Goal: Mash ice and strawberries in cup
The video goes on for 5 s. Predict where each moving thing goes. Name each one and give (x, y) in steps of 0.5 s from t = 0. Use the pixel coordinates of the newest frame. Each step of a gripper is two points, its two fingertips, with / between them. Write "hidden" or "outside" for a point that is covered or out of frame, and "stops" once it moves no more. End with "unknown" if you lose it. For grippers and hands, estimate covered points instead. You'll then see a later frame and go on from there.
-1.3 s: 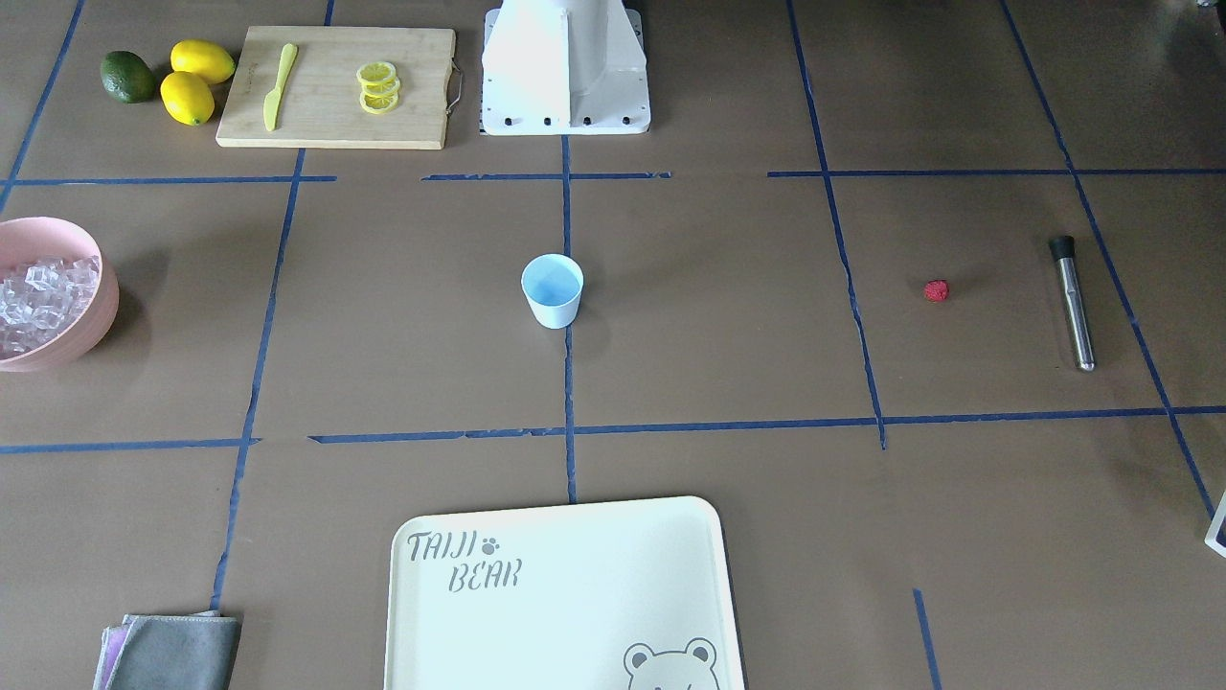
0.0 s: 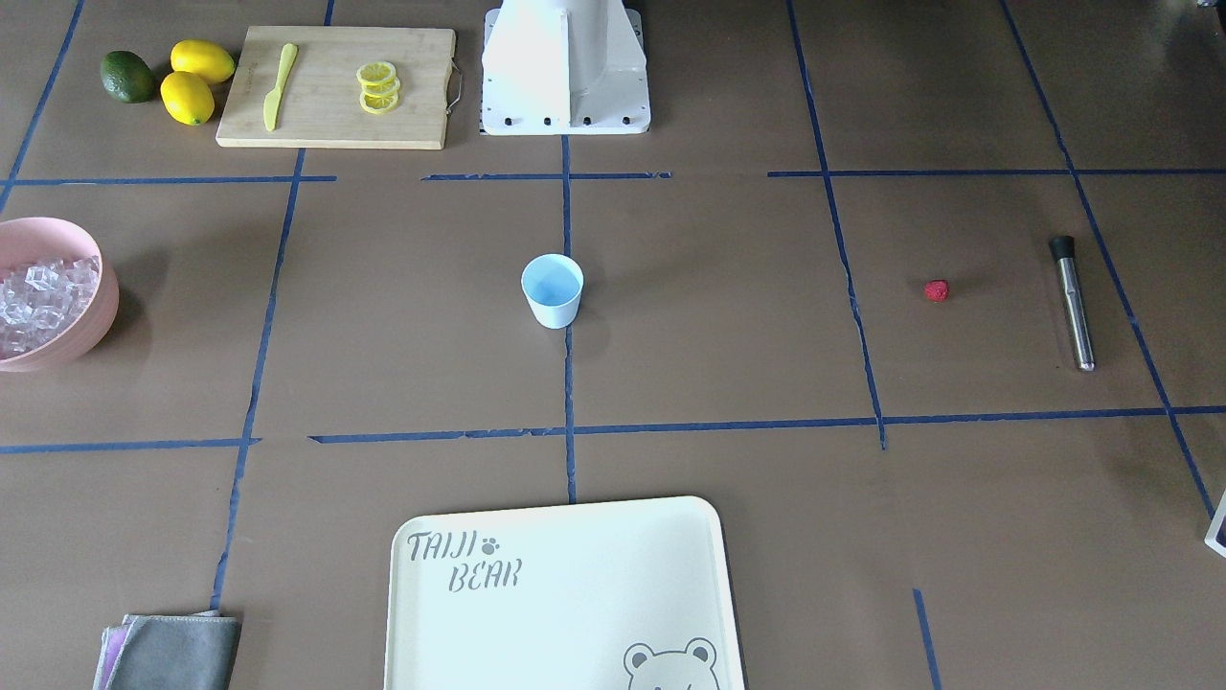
clear ice cube: (79, 276) (79, 276) (79, 276) (79, 276) (79, 276) (88, 278) (101, 280) (113, 283) (268, 280) (481, 275) (540, 270)
robot's right gripper: outside outside (29, 267)/outside (63, 274)/(3, 258) (78, 285)/(20, 270) (71, 287)/(33, 277) (60, 279)/(45, 275) (86, 280)/(70, 277) (276, 287)/(261, 285) (499, 278)/(485, 275) (574, 280)/(560, 277)

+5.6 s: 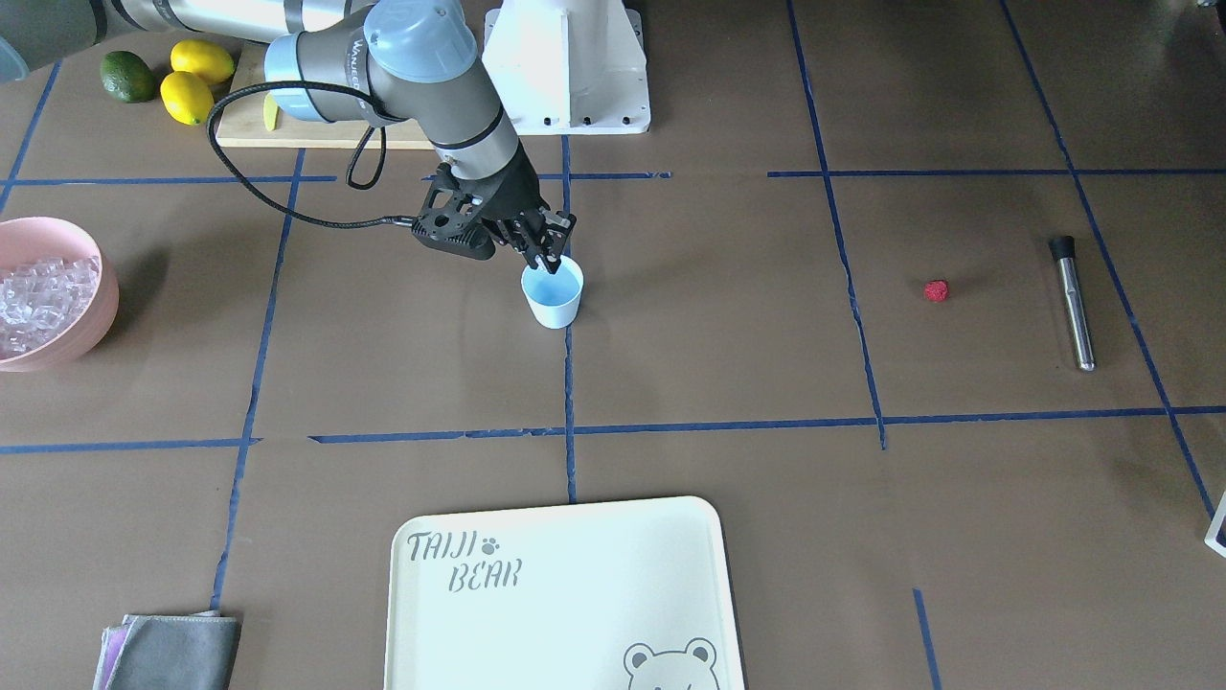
robot's right gripper: (555, 266)/(540, 263) (568, 265)/(526, 255) (506, 281)/(460, 269) (258, 284)/(199, 283) (75, 261)/outside (48, 285)/outside (43, 291)/outside (41, 290)/outside (39, 288)/outside (37, 287)/outside (22, 292)/(0, 296)

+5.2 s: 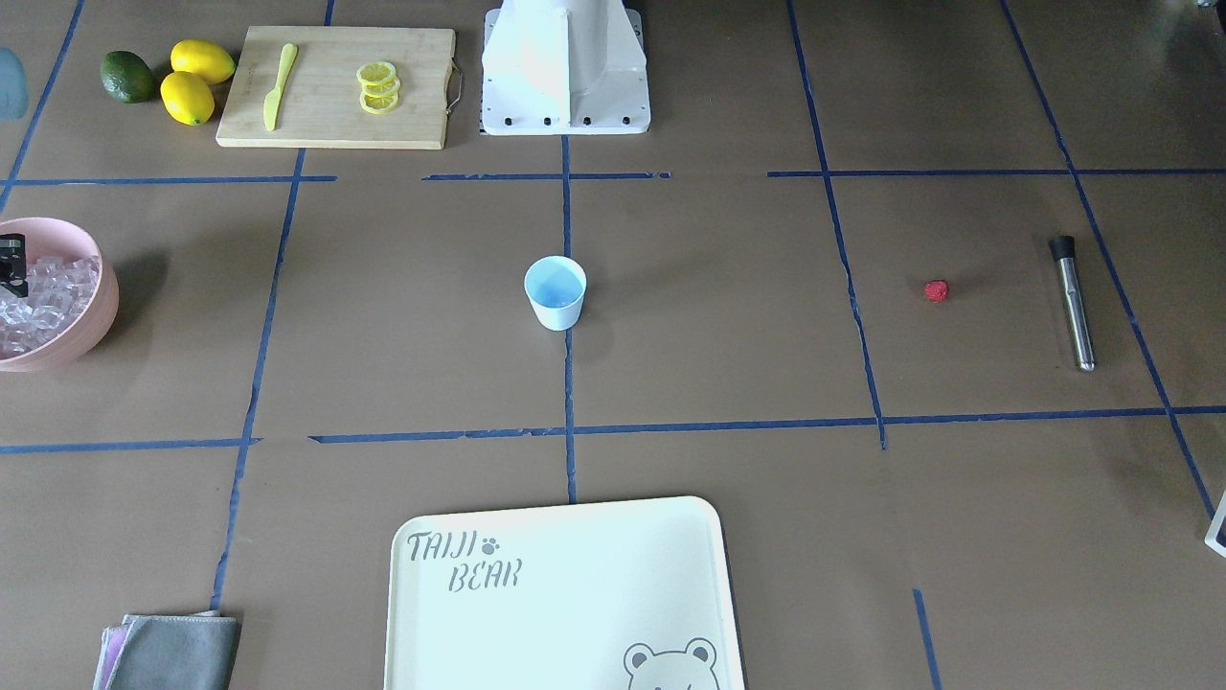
clear ice cube: (19, 293) (150, 281) (280, 268) (411, 256) (461, 259) (504, 263) (543, 268) (548, 281) (553, 294) stops
robot's right gripper: (26, 291)/(6, 294) (51, 260)/(32, 264) (162, 260)/(146, 261) (410, 258)/(395, 257) (547, 250)/(532, 248) (559, 257)/(544, 255) (567, 266)/(531, 261) (573, 265)/(531, 260) (448, 288)/(403, 284) (204, 291)/(143, 295) (64, 274)/outside

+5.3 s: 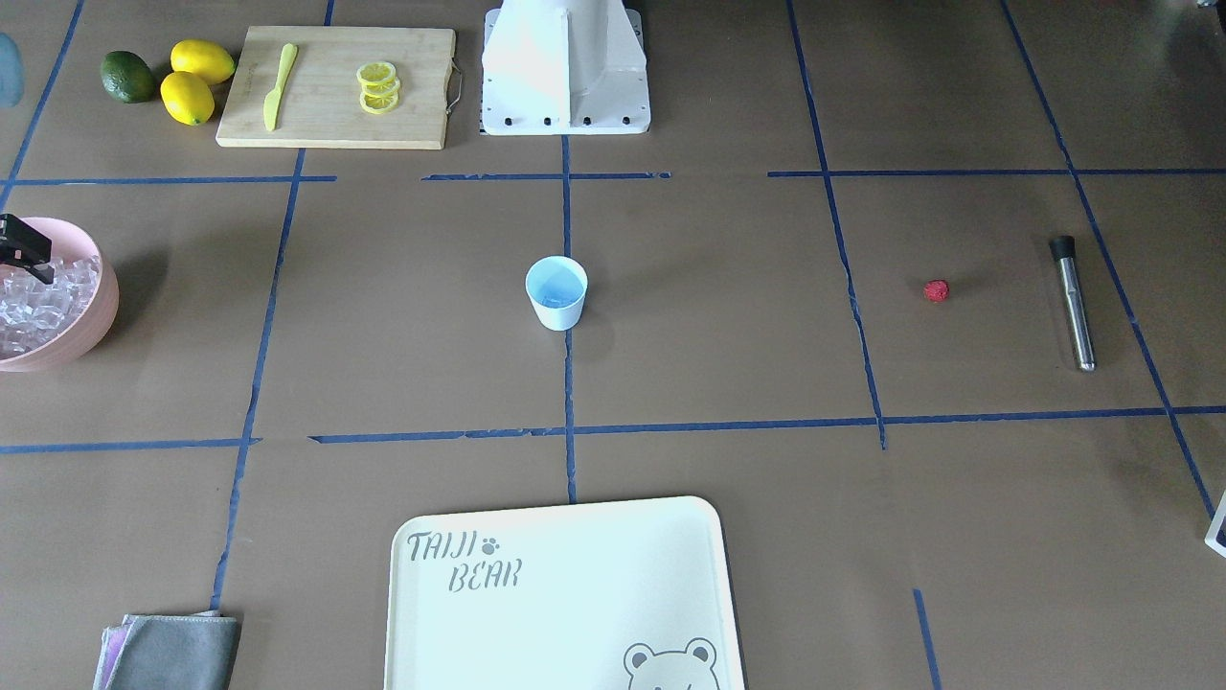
clear ice cube: (40, 299) (40, 299) (52, 296) (91, 285) (130, 274) (189, 266) (319, 266) (449, 266) (559, 268) (558, 280) (558, 291)
robot's right gripper: (51, 278)/outside (52, 294)/outside (49, 299)/outside (37, 304)/(7, 308) (54, 291)/(35, 295) (231, 252)/(214, 254) (495, 248)/(479, 248) (575, 267)/(560, 265) (573, 263)/(558, 261) (579, 264)/(548, 259) (538, 277)/(487, 268)

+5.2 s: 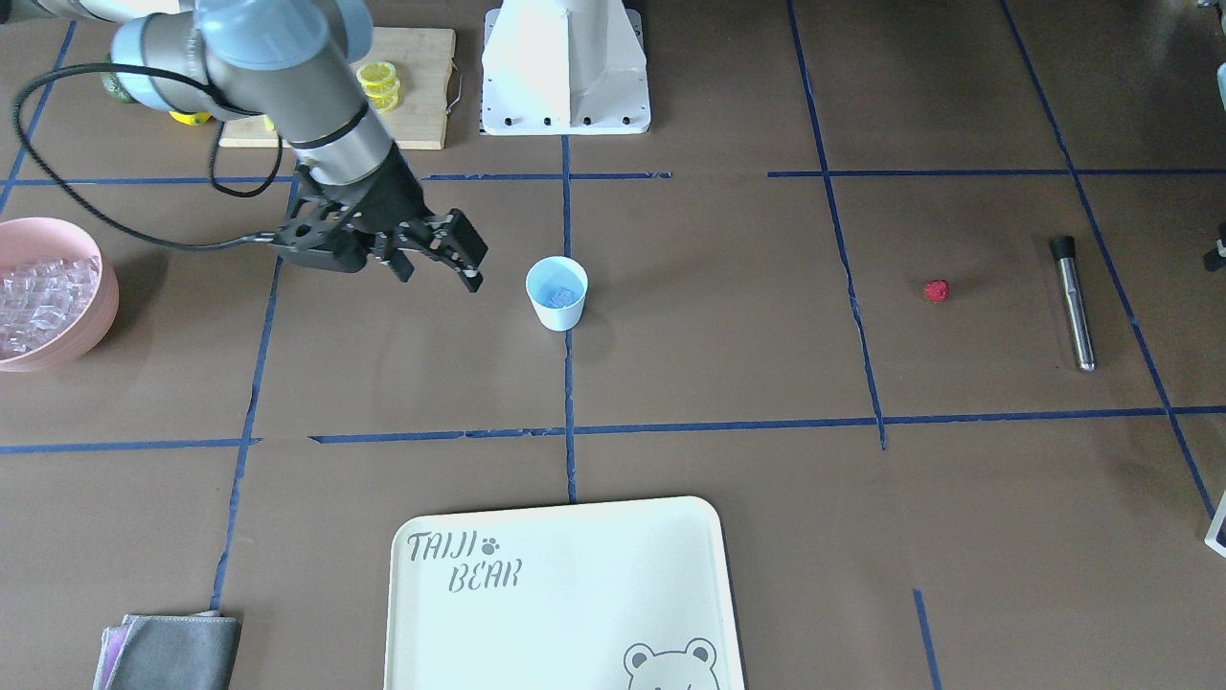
red strawberry: (935, 289) (935, 289) (935, 289) (935, 289) (935, 289) (935, 289) (935, 289) (876, 279) (770, 261) (664, 244) (589, 255)
robot's left gripper: outside/(1208, 266) (1105, 281)/(1040, 276) (979, 285)/(918, 287) (963, 285)/(904, 289) (965, 287)/(905, 291) (966, 288)/(908, 293) (967, 289)/(910, 294) (943, 295)/(920, 297) (860, 299)/(840, 300) (670, 249)/(649, 251) (570, 256)/(547, 259)
robot's right gripper: (479, 285)/(416, 276) (302, 305)/(233, 300) (179, 301)/(102, 302) (151, 302)/(71, 304) stops

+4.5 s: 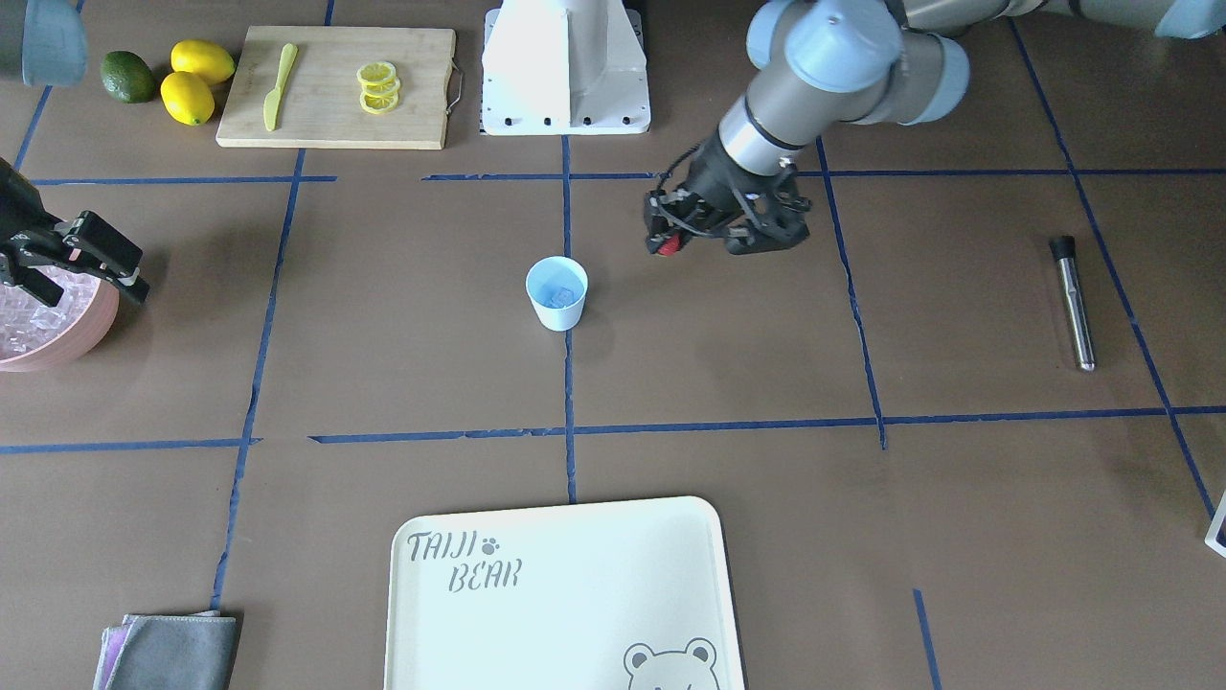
red strawberry: (667, 243) (591, 254) (562, 266) (563, 277) (565, 289) stops
robot's left gripper: (675, 250)/(654, 252) (570, 255)/(548, 258) (570, 274)/(546, 276) (587, 269)/(531, 274) (706, 289)/(639, 293) (939, 307)/(873, 301) (1111, 327)/(1046, 318) (1126, 322)/(1067, 316) (1108, 324)/(1051, 319) (1100, 324)/(1046, 319) (1084, 325)/(1061, 323)
robot's right gripper: (143, 296)/(63, 300) (144, 296)/(64, 300) (144, 295)/(64, 299) (146, 293)/(67, 297) (126, 295)/(46, 300) (53, 303)/outside (38, 303)/outside stops

